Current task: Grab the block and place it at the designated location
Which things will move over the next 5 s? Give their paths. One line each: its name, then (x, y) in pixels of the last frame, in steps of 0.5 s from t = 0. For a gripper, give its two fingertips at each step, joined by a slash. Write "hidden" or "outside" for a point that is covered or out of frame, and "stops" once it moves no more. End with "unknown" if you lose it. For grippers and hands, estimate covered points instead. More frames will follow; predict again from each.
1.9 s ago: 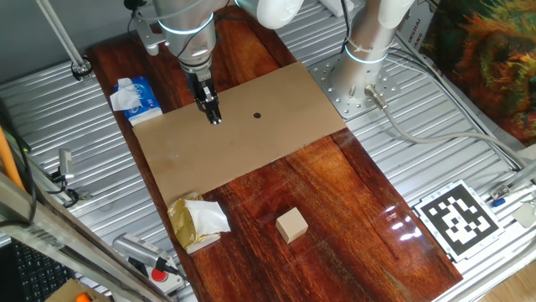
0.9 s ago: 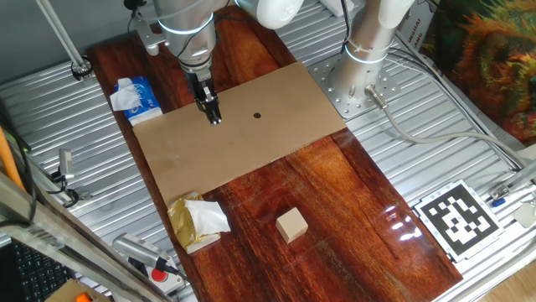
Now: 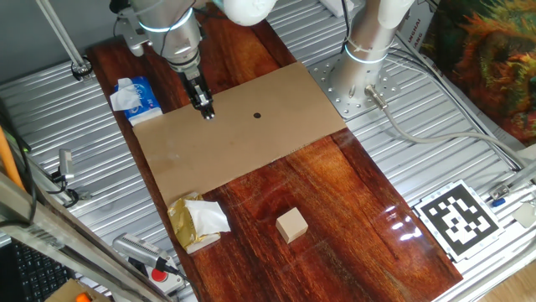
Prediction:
gripper: (209, 119)/(200, 104) (207, 113)/(206, 110) (206, 112)/(206, 112) (208, 113)/(208, 113) (226, 125)/(226, 125) (239, 144)/(239, 144) (243, 152)/(243, 152) (244, 154)/(244, 154) (243, 154)/(243, 154) (232, 172)/(232, 172) (232, 171)/(232, 171)

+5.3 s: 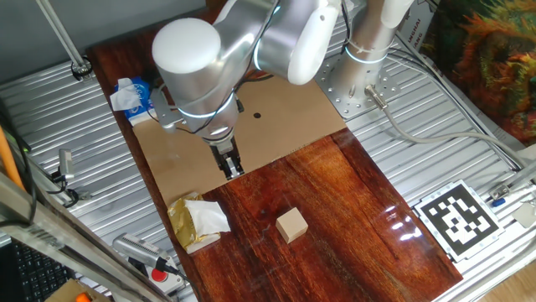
gripper: (232, 172)/(232, 172) (232, 171)/(232, 171) (231, 171)/(231, 171) (232, 171)/(232, 171) (232, 171)/(232, 171) (232, 170)/(232, 170) (232, 176)/(232, 176) (239, 202)/(239, 202) (263, 209)/(263, 209) (283, 213)/(283, 213) (292, 223)/(292, 223)

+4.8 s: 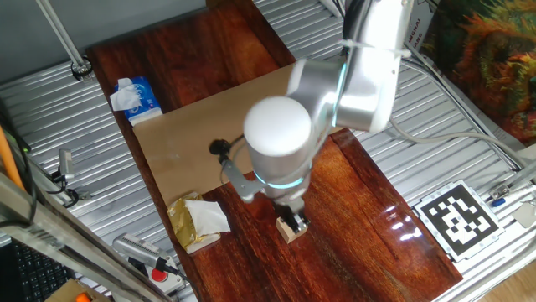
gripper: (290, 220)/(290, 220) (292, 222)/(292, 222) (291, 225)/(289, 221) (295, 227)/(285, 214) (300, 233)/(280, 207) (301, 237)/(277, 207) (303, 238)/(279, 209) (306, 238)/(282, 209) (305, 235)/(286, 212) (302, 233)/(288, 216) (302, 233)/(288, 216)

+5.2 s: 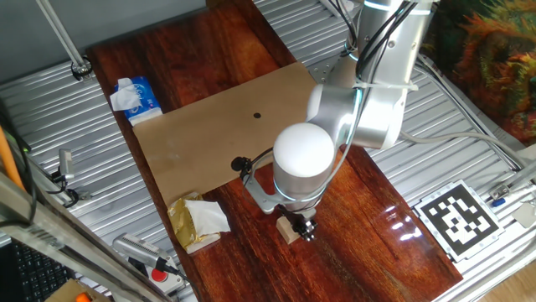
wooden block: (292, 226) (293, 223) (294, 217) (295, 209) (293, 203) (283, 184) (276, 170) (270, 160) (262, 157) stops
gripper: (302, 232)/(289, 216) (303, 229)/(290, 213) (305, 223)/(291, 206) (307, 213)/(293, 196) (304, 208)/(290, 192) (293, 189)/(279, 174) (285, 173)/(271, 158) (279, 166)/(265, 152) (271, 159)/(257, 146) (267, 161)/(253, 147) (266, 162)/(252, 148)

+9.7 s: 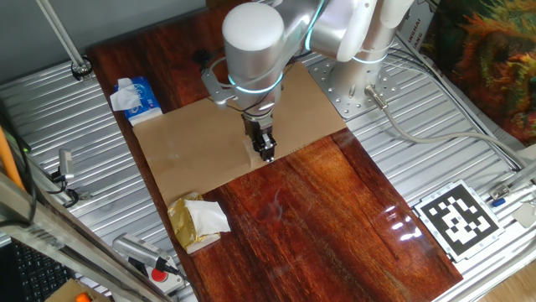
wooden block: (258, 152) (253, 137) (249, 124) (247, 116) (245, 116) (243, 118) stops
gripper: (264, 158)/(254, 142) (258, 142)/(247, 127) (254, 129)/(244, 115) (252, 119)/(242, 106) (251, 120)/(241, 107) (249, 122)/(239, 109) stops

